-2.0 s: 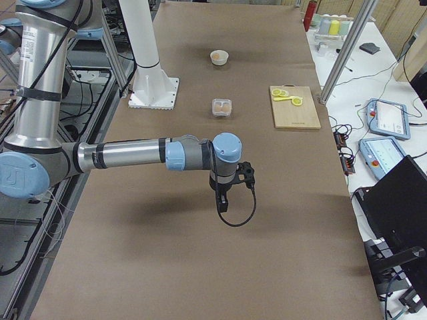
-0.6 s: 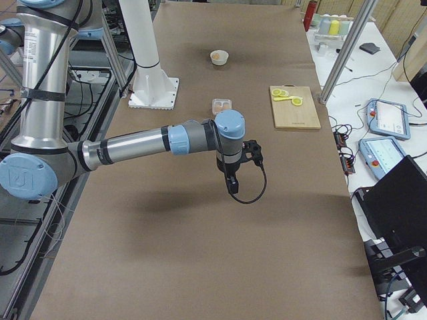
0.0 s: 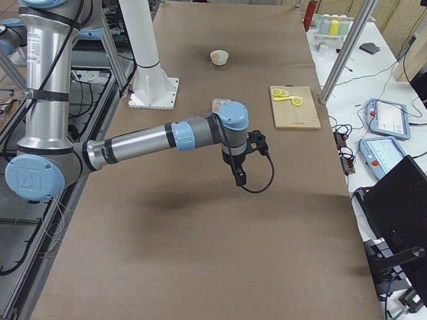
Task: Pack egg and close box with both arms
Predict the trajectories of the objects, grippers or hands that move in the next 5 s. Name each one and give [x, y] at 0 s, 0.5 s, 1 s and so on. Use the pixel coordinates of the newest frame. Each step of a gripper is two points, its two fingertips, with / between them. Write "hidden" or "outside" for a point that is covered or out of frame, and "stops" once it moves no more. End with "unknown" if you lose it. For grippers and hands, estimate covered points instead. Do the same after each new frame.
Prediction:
brown egg: [216, 57] [216, 57] [216, 57] [216, 57] [216, 57] [216, 57] [216, 57] [216, 57] [217, 56] [219, 53] [222, 50]
robot's left gripper: outside [250, 1]/[242, 3] [240, 19]/[234, 22] [226, 33]/[225, 36] [220, 42]/[222, 46] [216, 47]/[219, 52] [216, 50]/[219, 55] [216, 51]/[219, 56] [217, 53]/[220, 58] [217, 55]/[219, 58] [223, 47]/[224, 50]
robot's right gripper: [232, 163]/[240, 182] [235, 153]/[246, 170] [238, 143]/[247, 160] [239, 142]/[247, 159] stops

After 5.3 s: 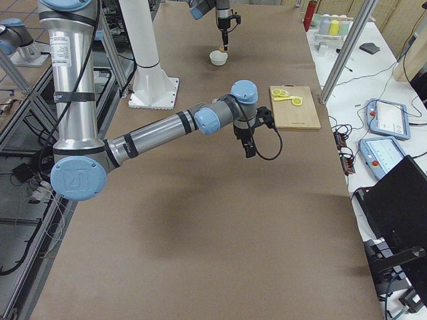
brown egg: [223, 49] [230, 58] [234, 68] [227, 83] [223, 94] [222, 95] [221, 97] hidden hidden hidden hidden
robot's left gripper: [229, 44]/[229, 45] [239, 49]/[237, 50] [239, 68]/[234, 70] [229, 83]/[224, 84] [226, 92]/[221, 93] [226, 94]/[221, 95] [225, 95]/[220, 96] [223, 97]/[217, 98] [222, 97]/[216, 98] [223, 96]/[215, 97] [225, 93]/[217, 94]

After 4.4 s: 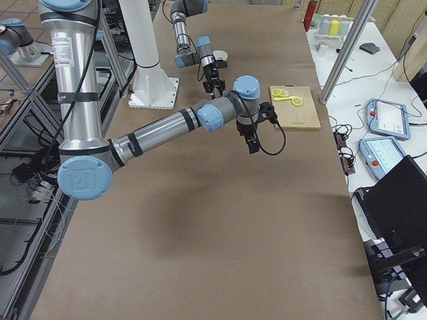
robot's left gripper: [223, 96]/[215, 98] [224, 94]/[216, 96] [233, 88]/[227, 89] [242, 75]/[238, 75] [251, 51]/[248, 51] [256, 31]/[256, 31] [257, 25]/[256, 26] [257, 25]/[257, 26] [258, 22]/[259, 23] [262, 7]/[261, 11] outside
robot's right gripper: [243, 136]/[252, 153] [243, 136]/[253, 152] [244, 133]/[252, 150] [242, 122]/[248, 139] [236, 114]/[239, 128] [230, 111]/[230, 111] [221, 104]/[221, 104] [216, 93]/[216, 93] [220, 83]/[220, 83] [229, 80]/[229, 80] [241, 83]/[240, 89]

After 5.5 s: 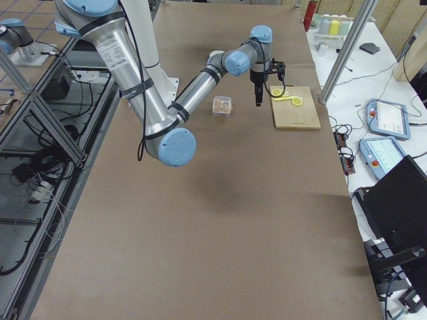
robot's right gripper: [257, 93]/[258, 106] [271, 106]/[273, 121] [276, 128]/[280, 144] [268, 159]/[274, 177] [246, 187]/[250, 208] [225, 196]/[227, 218] stops

